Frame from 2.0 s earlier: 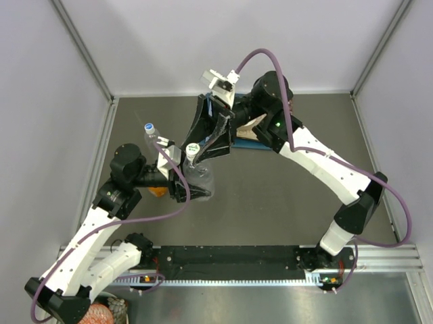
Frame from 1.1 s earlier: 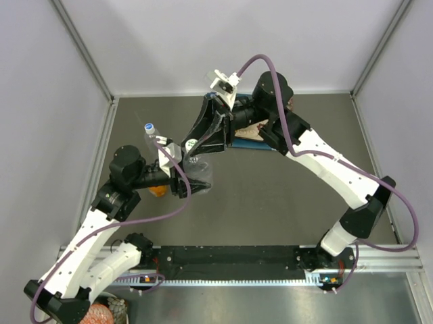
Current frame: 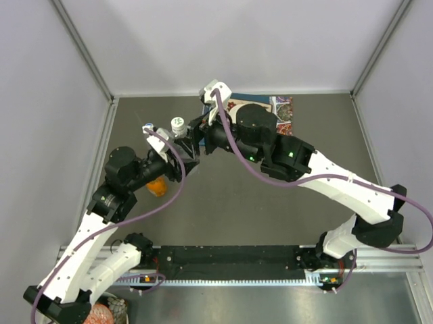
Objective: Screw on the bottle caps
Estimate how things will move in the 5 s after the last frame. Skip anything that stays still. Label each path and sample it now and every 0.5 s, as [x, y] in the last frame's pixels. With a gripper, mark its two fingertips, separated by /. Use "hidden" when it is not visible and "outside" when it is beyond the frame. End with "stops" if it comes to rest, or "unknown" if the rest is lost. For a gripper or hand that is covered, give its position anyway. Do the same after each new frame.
clear plastic bottle: [186, 149] [192, 165] [197, 179] [198, 176] [197, 175] [195, 166] [189, 154] [186, 151] [192, 164] [197, 176] [197, 175]
white bottle cap: [178, 124] [183, 139] [188, 152] [188, 149] [187, 148] [189, 138] [183, 127] [179, 124] [184, 137] [188, 148] [188, 147]
robot's left gripper: [189, 150]/[199, 160] [206, 165]/[210, 179] [211, 182]/[209, 199] [210, 177]/[209, 194] [210, 177]/[209, 193] [203, 166]/[208, 180] [191, 156]/[200, 167] [188, 149]/[198, 160] [205, 163]/[209, 178] [210, 180]/[209, 195] [210, 178]/[209, 194]
robot's right gripper: [174, 140]/[191, 122] [202, 156]/[202, 125] [188, 157]/[178, 135] [185, 159]/[178, 145] [183, 156]/[179, 149] [185, 145]/[184, 138] [177, 129]/[183, 124] [172, 126]/[195, 114] [204, 148]/[205, 124] [189, 153]/[182, 137] [188, 153]/[181, 140]

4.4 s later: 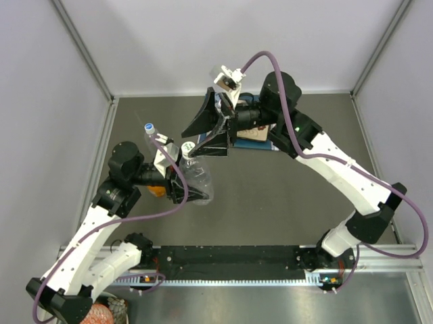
clear plastic bottle: [197, 176] [197, 175] [197, 174] [196, 170] [190, 157] [185, 152] [189, 163] [193, 175] [196, 181] [196, 180] [196, 177]
white bottle cap: [188, 148] [188, 147] [189, 146] [189, 141] [183, 130] hidden hidden hidden [186, 153] stops
robot's left gripper: [210, 180]/[209, 195] [210, 178]/[209, 194] [210, 178]/[209, 193] [208, 172]/[210, 187] [193, 156]/[202, 168] [183, 151]/[195, 160] [197, 156]/[205, 169] [209, 183]/[207, 199] [209, 184]/[207, 200] [209, 183]/[207, 199] [208, 179]/[208, 194]
robot's right gripper: [189, 153]/[183, 135] [189, 153]/[182, 140] [185, 153]/[180, 145] [184, 146]/[182, 139] [173, 131]/[178, 125] [166, 120]/[180, 113] [186, 121]/[201, 104] [185, 155]/[182, 138] [183, 156]/[180, 149] stops

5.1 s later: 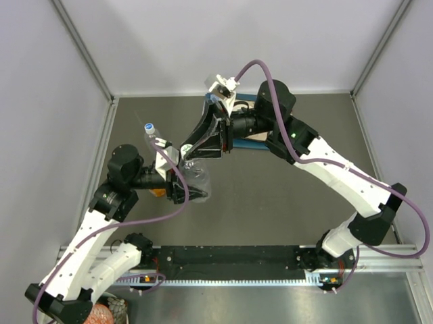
clear plastic bottle: [196, 176] [192, 167] [188, 158] [185, 153] [189, 169] [193, 183] [193, 181] [193, 179] [192, 168] [186, 157] [179, 147]
white bottle cap: [187, 150] [182, 141] [178, 133] [175, 128] [179, 143] [181, 155] [182, 153] [182, 152] [183, 141] hidden hidden
robot's left gripper: [207, 177]/[208, 192] [191, 159]/[200, 170] [179, 153]/[191, 161] [195, 155]/[203, 168] [207, 186]/[203, 203] [207, 185]/[204, 202] [207, 183]/[205, 199] [207, 181]/[205, 197] [204, 171]/[206, 187] [189, 158]/[198, 169] [179, 149]/[191, 157]
robot's right gripper: [183, 156]/[181, 149] [174, 134]/[178, 129] [168, 123]/[177, 119] [186, 149]/[196, 130] [190, 163]/[185, 142] [184, 163]/[178, 149] [179, 159]/[174, 149] [179, 159]/[175, 151] [178, 151]/[177, 144] [174, 129]/[180, 124] [158, 116]/[188, 105]

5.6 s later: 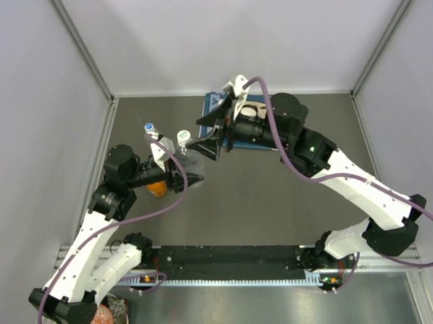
clear plastic bottle: [190, 162] [191, 166] [191, 168] [191, 169] [190, 169] [186, 167] [183, 166] stops
white bottle cap: [184, 137] [184, 140] [184, 142] [183, 145] [182, 149] [180, 147] [179, 146] hidden hidden hidden [177, 151]
robot's left gripper: [198, 163]/[204, 177] [200, 167]/[204, 181] [201, 170]/[204, 185] [175, 157]/[191, 181] [145, 161]/[170, 181] [146, 162]/[170, 180] [147, 162]/[171, 180] [147, 162]/[171, 179] [147, 162]/[172, 179] [147, 161]/[172, 178] [147, 154]/[172, 169]
robot's right gripper: [186, 144]/[197, 122] [182, 156]/[184, 139] [180, 150]/[180, 143] [182, 153]/[184, 146] [176, 153]/[179, 148] [175, 147]/[179, 143] [175, 151]/[180, 146] [171, 159]/[184, 145] [165, 157]/[180, 139] [164, 157]/[178, 138] [169, 129]/[187, 109]

